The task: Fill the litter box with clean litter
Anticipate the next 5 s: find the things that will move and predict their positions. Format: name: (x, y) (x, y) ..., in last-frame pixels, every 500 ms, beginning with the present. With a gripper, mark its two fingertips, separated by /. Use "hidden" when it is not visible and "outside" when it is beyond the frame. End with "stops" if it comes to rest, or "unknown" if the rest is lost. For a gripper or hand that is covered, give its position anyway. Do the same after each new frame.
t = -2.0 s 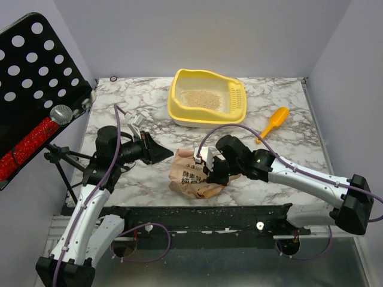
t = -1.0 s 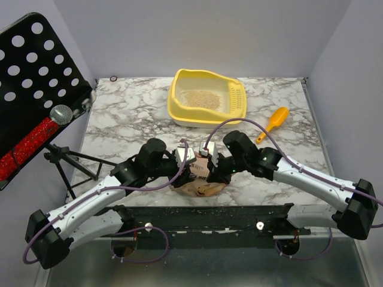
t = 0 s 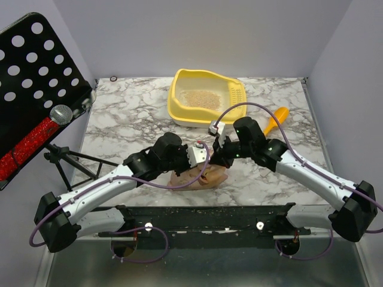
peach cat litter bag: (198, 174) (196, 166) (195, 164) (193, 163) (190, 165) (188, 168) (190, 166) (197, 163) (199, 165) (201, 168) (201, 168)
robot's left gripper: (194, 162)/(194, 162) (189, 157)/(189, 157) (187, 154)/(187, 154) (181, 157)/(181, 157) (181, 157)/(181, 157) (180, 159)/(180, 159) (179, 161)/(179, 161) (192, 158)/(192, 158) (192, 163)/(192, 163) stops
robot's right gripper: (209, 161)/(209, 161) (205, 158)/(208, 151) (216, 151)/(219, 137) (212, 157)/(212, 144) (205, 157)/(203, 145) (204, 155)/(202, 146) (206, 155)/(206, 155) (223, 158)/(223, 158) (233, 148)/(242, 141) (256, 141)/(266, 145) (273, 161)/(279, 168)

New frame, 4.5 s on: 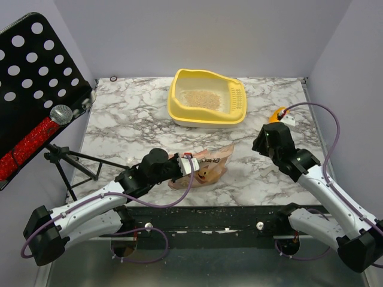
grey bag clip: (271, 168) (271, 168) (271, 168) (271, 167) (273, 165) (270, 161) (248, 150) (226, 138) (212, 137) (203, 143) (201, 143)
robot's left gripper: (191, 164)/(191, 164) (192, 164)/(192, 164) (192, 165)/(192, 165) (192, 165)/(192, 165) (192, 165)/(192, 165) (192, 163)/(193, 165) (196, 150)/(199, 159) (199, 128)/(202, 133) (199, 130)/(201, 136) (196, 128)/(198, 133) (195, 131)/(195, 131)
robot's right gripper: (256, 141)/(266, 144) (273, 161)/(279, 168) (277, 166)/(282, 173) (278, 167)/(281, 172) (279, 162)/(279, 162) (285, 155)/(285, 155) (256, 134)/(256, 134) (233, 129)/(233, 129) (217, 136)/(217, 136) (210, 142)/(210, 142) (209, 142)/(209, 142)

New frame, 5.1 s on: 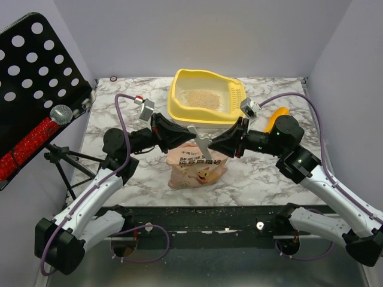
grey bag clip: (201, 143) (201, 146) (202, 149) (202, 151) (208, 144) (215, 133) (214, 139) (208, 146) (206, 149) stops
robot's left gripper: (195, 131)/(195, 131) (195, 132)/(195, 132) (197, 139)/(197, 139) (197, 140)/(197, 140) (192, 133)/(194, 139) (188, 153)/(191, 159) (186, 159)/(189, 165) (187, 162)/(187, 162) stops
robot's right gripper: (209, 145)/(210, 142) (214, 149)/(219, 135) (209, 152)/(212, 138) (206, 150)/(206, 149) (217, 140)/(217, 140) (222, 134)/(222, 134) (220, 138)/(220, 138) (213, 145)/(213, 145) (209, 149)/(209, 149) (209, 145)/(209, 145) (207, 147)/(207, 147)

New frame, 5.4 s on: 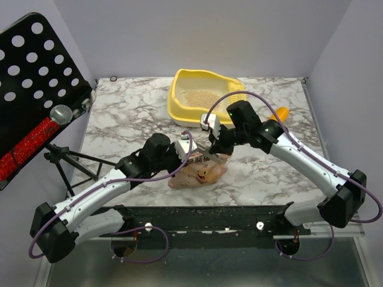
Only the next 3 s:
grey bag clip: (209, 154) (209, 158) (208, 164) (206, 164) stops
robot's left gripper: (188, 163)/(188, 163) (188, 164)/(188, 164) (188, 166)/(188, 166) (187, 166)/(187, 166) (187, 166)/(187, 166) (185, 160)/(188, 165) (178, 148)/(190, 166)
robot's right gripper: (211, 149)/(211, 149) (215, 156)/(215, 156) (217, 163)/(217, 163) (215, 163)/(215, 163) (216, 171)/(216, 161) (215, 164)/(220, 142) (215, 142)/(231, 126)

